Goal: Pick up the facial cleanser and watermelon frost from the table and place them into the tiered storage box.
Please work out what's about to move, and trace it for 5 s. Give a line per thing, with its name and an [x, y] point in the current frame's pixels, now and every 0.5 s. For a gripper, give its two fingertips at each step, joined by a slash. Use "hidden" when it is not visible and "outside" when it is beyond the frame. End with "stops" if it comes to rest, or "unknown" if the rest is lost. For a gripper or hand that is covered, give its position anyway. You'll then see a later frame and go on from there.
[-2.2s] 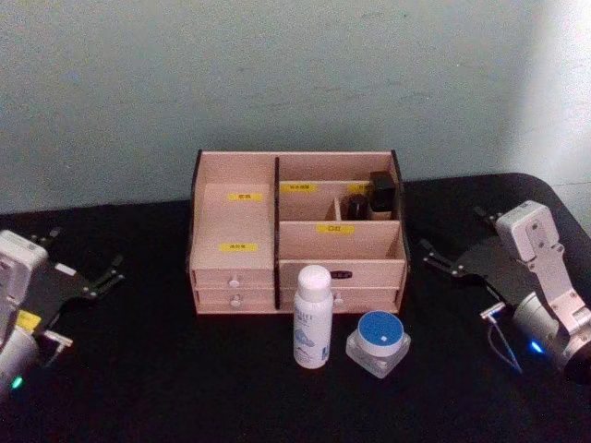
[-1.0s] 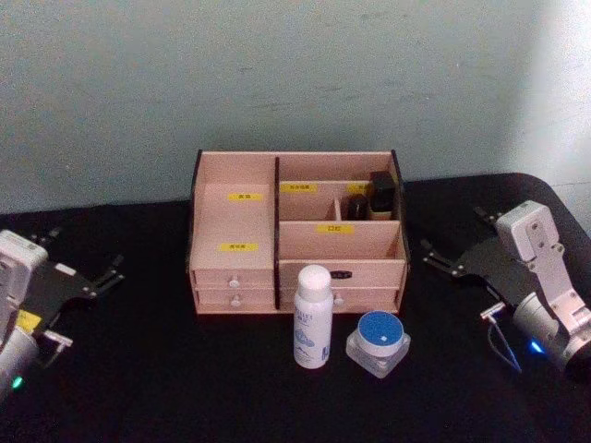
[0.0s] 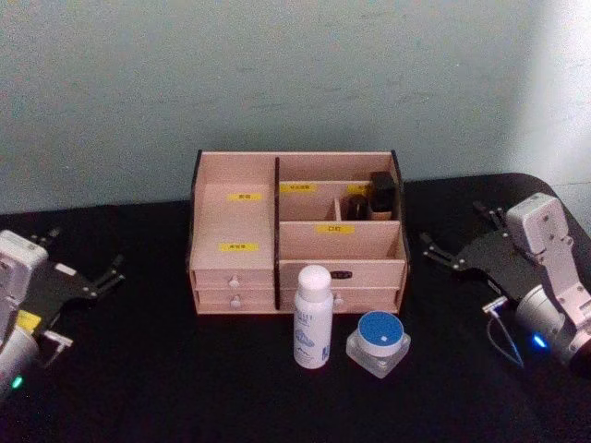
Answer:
robot's right gripper: [427, 237]/[476, 207] [420, 236]/[470, 203] [379, 287]/[421, 242] [346, 336]/[378, 285] [318, 344]/[348, 294] [300, 327]/[332, 280] [294, 324]/[327, 279] [295, 322]/[328, 278] [297, 317]/[323, 282] [300, 312]/[320, 286] [299, 313]/[318, 285]

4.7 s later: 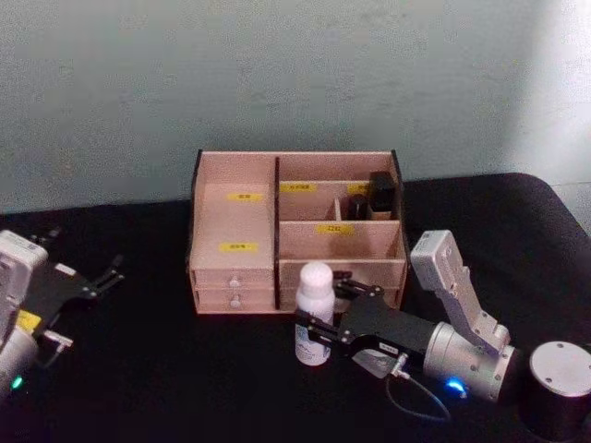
white spray bottle: [315, 314] [313, 305] [314, 216] [318, 163] [325, 166] [325, 175] [322, 185] [321, 191] [315, 192] stops
robot's right gripper: [300, 312]/[320, 286] [299, 304]/[318, 276] [298, 201]/[322, 176] [306, 152]/[332, 131] [313, 158]/[339, 139] [310, 169]/[336, 151] [307, 183]/[332, 165] [307, 190]/[331, 173] [307, 190]/[332, 172] [300, 196]/[341, 166] [313, 187]/[354, 154]

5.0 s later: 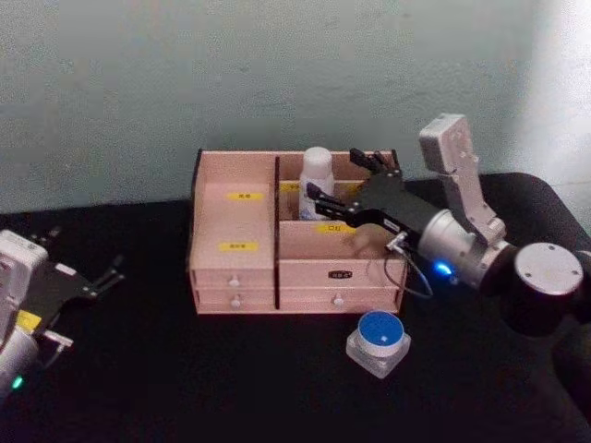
robot's right gripper: [313, 187]/[354, 154] [354, 225]/[393, 183] [381, 291]/[417, 245] [376, 336]/[407, 291] [372, 349]/[402, 306] [369, 354]/[399, 312] [367, 353]/[397, 312] [366, 352]/[396, 311] [366, 352]/[396, 311] [368, 348]/[392, 315] [369, 346]/[391, 317]

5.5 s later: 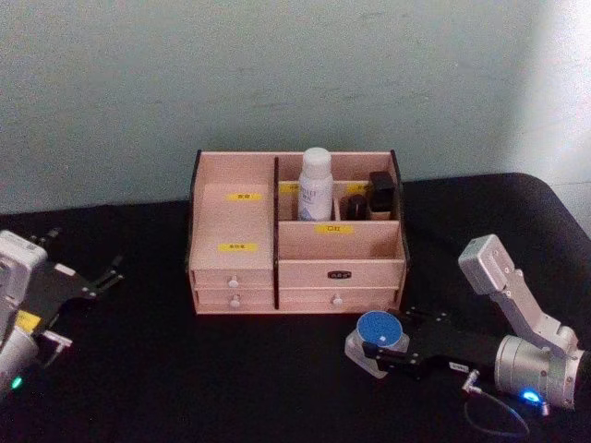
clear jar with blue lid: [377, 343] [375, 341] [370, 334] [353, 309] [325, 275] [292, 244] [262, 229] [249, 214] [245, 204] [241, 206] [238, 208]
robot's right gripper: [369, 346]/[391, 317] [368, 343]/[389, 314] [364, 338]/[385, 307] [350, 315]/[371, 283] [322, 279]/[344, 247] [286, 248]/[308, 215] [257, 234]/[278, 201] [239, 215]/[262, 186] [236, 201]/[260, 175] [232, 197]/[257, 173] [227, 208]/[251, 184]

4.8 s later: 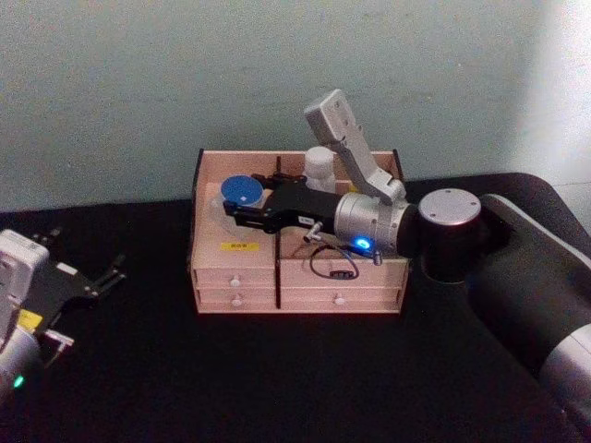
robot's right gripper: [228, 204]/[253, 180] [226, 206]/[250, 182] [226, 207]/[251, 182] [222, 212]/[256, 178] [232, 208]/[266, 170] [303, 261]/[331, 212] [413, 214]/[459, 182] [460, 218]/[516, 193] [454, 242]/[507, 217] stops

